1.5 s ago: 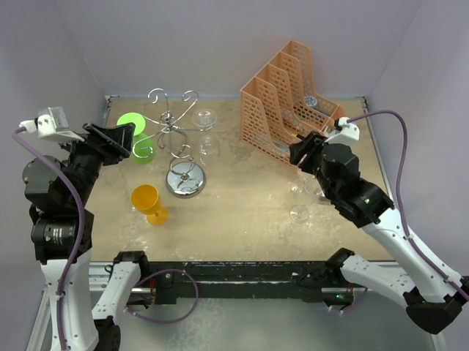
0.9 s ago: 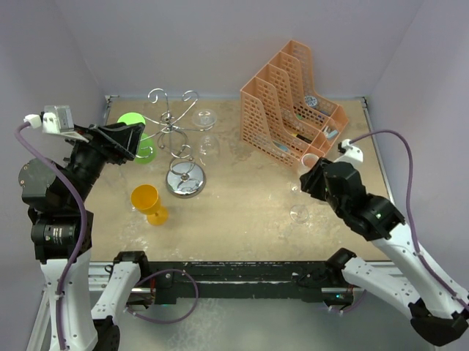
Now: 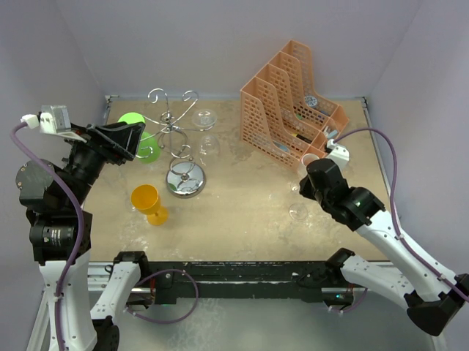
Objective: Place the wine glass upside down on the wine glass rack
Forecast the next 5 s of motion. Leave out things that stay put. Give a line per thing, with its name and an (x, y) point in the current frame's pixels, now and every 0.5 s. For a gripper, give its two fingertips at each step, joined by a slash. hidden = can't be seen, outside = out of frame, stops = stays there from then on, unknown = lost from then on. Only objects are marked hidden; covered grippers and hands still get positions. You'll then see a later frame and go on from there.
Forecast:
clear champagne flute: (306, 193) (300, 175) (293, 157) (289, 138) (298, 119) (301, 111) (298, 109) (291, 108) (283, 111) (269, 118) (251, 134)
robot's left gripper: (126, 121)/(141, 122) (127, 120)/(142, 121) (135, 108)/(146, 109) (165, 90)/(167, 83) (234, 107)/(237, 100) (263, 110)/(268, 102) (254, 90)/(258, 82) (252, 82)/(254, 77) (250, 80)/(250, 78) (244, 81)/(244, 80) (235, 93)/(236, 92)
robot's right gripper: (303, 181)/(304, 182) (298, 179)/(299, 179) (297, 165)/(298, 165) (309, 137)/(310, 137) (330, 124)/(330, 125) (333, 121)/(333, 121) (330, 122)/(330, 122) (315, 124)/(315, 124) (307, 128)/(307, 127) (307, 142)/(310, 139) (299, 155)/(314, 142)

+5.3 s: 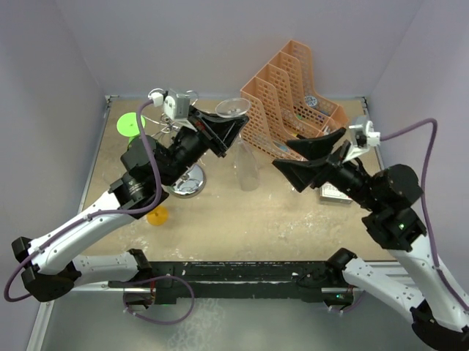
clear champagne flute: (243, 150) (245, 161) (247, 165) (248, 167) (237, 172) (209, 182) (194, 172) (187, 171) (183, 172) (183, 178) (186, 180)
robot's left gripper: (244, 115)/(246, 116) (252, 131)/(254, 133) (260, 139)/(261, 140) (251, 133)/(261, 145) (184, 127)/(198, 137) (129, 122)/(144, 125) (119, 126)/(135, 127) stops
robot's right gripper: (273, 158)/(285, 140) (248, 159)/(253, 146) (239, 155)/(240, 152) (241, 154)/(242, 153) (228, 160)/(228, 159) (200, 169)/(200, 168) (189, 159)/(190, 158) (181, 156)/(182, 156) (172, 160)/(173, 159) (175, 167)/(175, 166) (177, 167)/(178, 166)

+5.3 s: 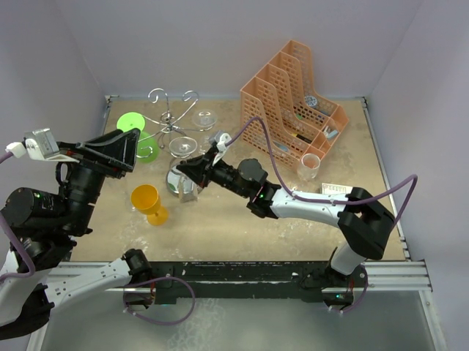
orange plastic wine glass: (149, 204) (149, 204) (149, 204) (149, 204) (149, 204) (149, 204) (149, 204) (150, 202) (152, 202) (162, 201) (172, 197)
robot's left gripper: (122, 128)/(138, 128) (121, 130)/(137, 129) (119, 131)/(136, 129) (114, 148)/(132, 144) (112, 190)/(124, 183) (136, 205)/(151, 197) (140, 207)/(152, 198) (141, 207)/(150, 201) (141, 208)/(153, 200) (146, 205)/(150, 202) (155, 201)/(157, 200)
robot's right gripper: (179, 164)/(179, 163) (179, 164)/(181, 161) (177, 168)/(188, 157) (198, 180)/(210, 169) (208, 177)/(221, 168) (210, 177)/(223, 167) (212, 176)/(224, 166) (214, 177)/(226, 167) (215, 178)/(228, 169) (220, 176)/(232, 167) (222, 175)/(234, 169)

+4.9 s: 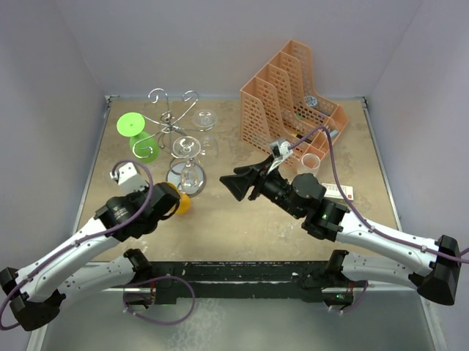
orange plastic wine glass: (169, 199) (189, 185) (208, 170) (219, 127) (231, 116) (237, 122) (238, 126) (246, 132) (252, 161) (254, 170) (252, 172)
robot's left gripper: (153, 201)/(154, 200) (160, 197)/(161, 197) (184, 162)/(185, 162) (186, 120)/(187, 121) (209, 109)/(210, 110) (206, 113)/(207, 114) (209, 121)/(210, 122) (197, 129)/(209, 140) (201, 141)/(215, 152) (217, 142)/(229, 147) (233, 148)/(243, 149)
robot's right gripper: (221, 177)/(233, 169) (227, 170)/(239, 168) (247, 151)/(257, 147) (280, 127)/(281, 129) (271, 114)/(267, 121) (261, 108)/(257, 116) (259, 104)/(259, 104) (266, 111)/(266, 111) (263, 145)/(264, 145) (257, 154)/(257, 154) (250, 160)/(251, 160)

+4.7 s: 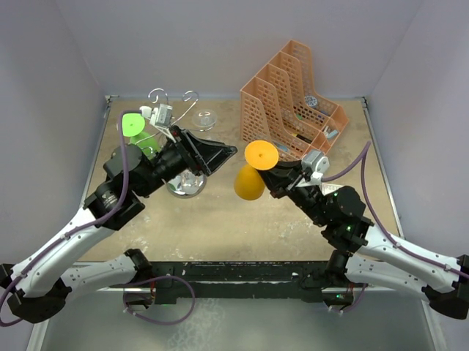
orange plastic wine glass: (255, 170) (249, 173) (243, 173) (227, 177) (205, 185) (167, 179) (156, 178) (157, 169) (157, 163) (161, 154) (150, 150)
robot's left gripper: (224, 144)/(235, 148) (242, 158)/(248, 156) (242, 158)/(243, 158) (228, 163)/(228, 162) (204, 164)/(205, 163) (161, 159)/(161, 158) (149, 159)/(149, 158) (151, 149)/(151, 148) (148, 144)/(148, 143) (154, 134)/(154, 133) (137, 131)/(137, 130)
robot's right gripper: (253, 158)/(254, 158) (244, 163)/(244, 162) (238, 165)/(238, 165) (232, 186)/(244, 165) (254, 191)/(264, 165) (253, 183)/(266, 161) (251, 185)/(263, 164) (247, 187)/(259, 166) (248, 187)/(259, 166) (250, 188)/(261, 167) (252, 189)/(262, 168)

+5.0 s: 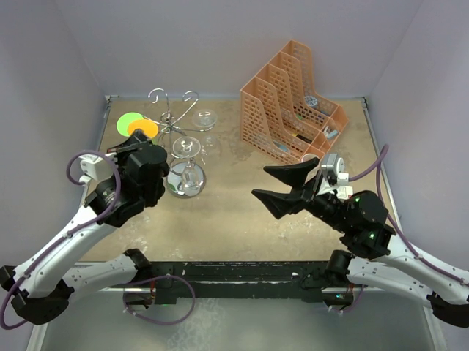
orange plastic wine glass: (149, 150) (144, 154) (144, 158) (145, 162) (146, 167) (148, 171) (150, 169) (153, 164) stops
robot's left gripper: (136, 131)/(136, 130) (129, 135)/(128, 134) (131, 141)/(131, 140) (135, 142)/(135, 141) (140, 146)/(140, 145) (141, 155)/(141, 152) (140, 161)/(140, 153) (132, 172)/(133, 160) (108, 161)/(114, 150) (138, 141)/(150, 139) (165, 140)/(179, 145)
robot's right gripper: (252, 189)/(262, 168) (250, 191)/(260, 169) (249, 190)/(259, 169) (249, 190)/(259, 169) (252, 188)/(262, 168) (253, 187)/(263, 167) (253, 184)/(265, 165) (254, 180)/(267, 163) (253, 162)/(271, 159) (285, 151)/(301, 153) (299, 156)/(305, 157)

